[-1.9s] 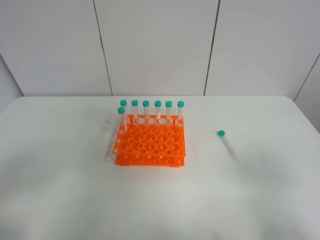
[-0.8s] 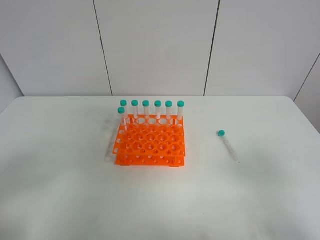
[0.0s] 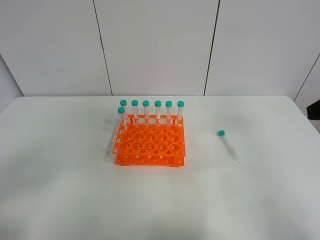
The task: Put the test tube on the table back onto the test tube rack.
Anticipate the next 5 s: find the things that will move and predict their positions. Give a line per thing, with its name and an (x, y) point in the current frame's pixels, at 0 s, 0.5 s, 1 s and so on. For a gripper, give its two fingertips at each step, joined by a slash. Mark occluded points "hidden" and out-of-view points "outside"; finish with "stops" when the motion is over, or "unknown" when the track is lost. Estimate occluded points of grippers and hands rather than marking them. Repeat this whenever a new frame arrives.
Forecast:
right gripper: (309, 118)/(319, 116) (256, 119)/(290, 116) (238, 140)/(267, 136) (231, 146)/(258, 142) (227, 152)/(252, 148) (225, 156)/(248, 153) (224, 157)/(247, 154) (224, 156)/(247, 153) (223, 158)/(246, 155) (230, 159)/(238, 158) (234, 159)/(241, 158)

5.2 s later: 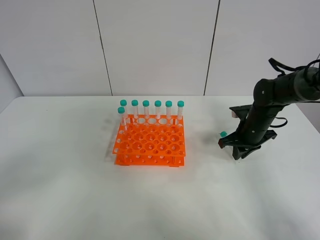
clear test tube with teal cap: (231, 146) (236, 104) (211, 76) (233, 90) (249, 96) (240, 100) (213, 115) (207, 119) stops
right gripper: (235, 160)/(242, 158) (240, 121)/(246, 119) (218, 95)/(224, 91) (231, 117)/(240, 110) (239, 127)/(250, 118) (228, 129)/(239, 121) (207, 141)/(216, 133) (201, 146)/(210, 138) stops

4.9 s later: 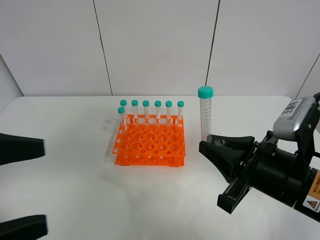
clear test tube with teal cap: (206, 119) (206, 118) (206, 117) (206, 115) (206, 115) (206, 115) (206, 115) (209, 108) (212, 100) (213, 96) (212, 95)
left gripper: (44, 148)/(46, 225) (105, 108)/(116, 163) (153, 84)/(171, 121) (177, 86)/(197, 119) (203, 82)/(227, 117) (214, 83)/(233, 110) (217, 87)/(227, 101) (222, 79)/(231, 92) (228, 71)/(237, 82) (230, 66)/(238, 77) (229, 65)/(237, 76)
right gripper: (199, 146)/(209, 138) (199, 146)/(209, 138) (199, 145)/(209, 137) (199, 143)/(209, 135) (199, 143)/(209, 135) (199, 143)/(209, 135) (199, 143)/(209, 135) (195, 148)/(209, 134) (191, 154)/(210, 132) (199, 160)/(223, 139) (228, 158)/(250, 144)

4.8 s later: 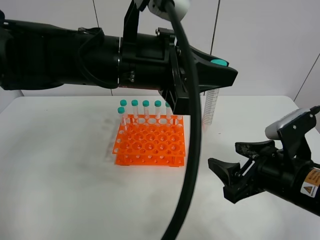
clear test tube with teal cap: (213, 95) (212, 95) (212, 95) (212, 95) (212, 95) (212, 95) (212, 95) (212, 95) (213, 95) (213, 95) (187, 93)
left gripper: (229, 65)/(237, 76) (229, 65)/(237, 76) (229, 65)/(237, 76) (229, 65)/(237, 76) (229, 65)/(237, 76) (229, 65)/(237, 76) (229, 65)/(237, 76) (229, 65)/(237, 76) (229, 65)/(238, 76) (230, 65)/(238, 76) (200, 66)/(209, 74)
right gripper: (209, 163)/(235, 147) (250, 154)/(266, 140) (279, 151)/(287, 139) (295, 177)/(297, 161) (308, 207)/(311, 190) (311, 207)/(319, 195) outside outside outside outside outside

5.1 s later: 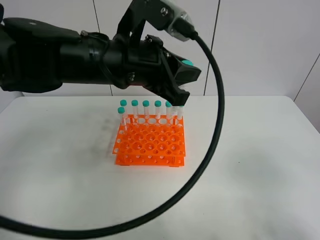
clear test tube with teal cap: (179, 92) (150, 79) (133, 94) (128, 104) (129, 101) (129, 103) (129, 104) (128, 105) (131, 109) stops
left gripper: (191, 66)/(201, 74) (151, 55)/(161, 59) (136, 73)/(145, 75) (133, 87)/(141, 88) (132, 85)/(139, 86) (131, 87)/(138, 88) (130, 88)/(138, 89) (130, 88)/(138, 90) (133, 93)/(141, 95) (134, 95)/(142, 96) (134, 92)/(141, 94)

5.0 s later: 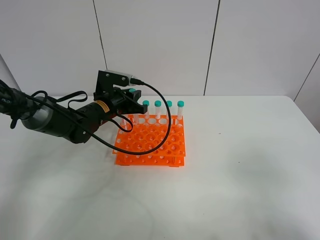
clear test tube with teal cap: (131, 109) (130, 109) (130, 110) (131, 115) (131, 117) (131, 119) (131, 123) (132, 124) (135, 124) stops
left gripper: (134, 92)/(141, 94) (132, 93)/(139, 94) (132, 94)/(139, 96) (132, 100)/(139, 101) (132, 102)/(139, 104) (131, 103)/(138, 105) (130, 109)/(138, 111) (131, 110)/(138, 112) (134, 110)/(141, 112) stops

